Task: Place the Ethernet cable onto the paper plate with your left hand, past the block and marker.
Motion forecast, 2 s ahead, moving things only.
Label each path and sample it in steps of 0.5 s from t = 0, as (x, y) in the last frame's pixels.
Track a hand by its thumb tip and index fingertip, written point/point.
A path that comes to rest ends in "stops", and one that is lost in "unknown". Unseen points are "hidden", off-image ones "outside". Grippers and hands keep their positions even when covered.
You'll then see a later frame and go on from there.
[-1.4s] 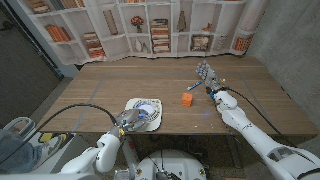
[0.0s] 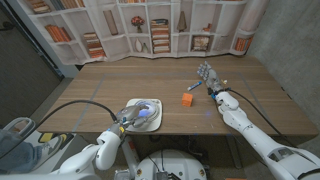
left robot hand: (147, 118)/(149, 108) (146, 116)/(147, 106) (145, 112)/(145, 102) (144, 110)/(145, 100) (143, 107)/(143, 96)

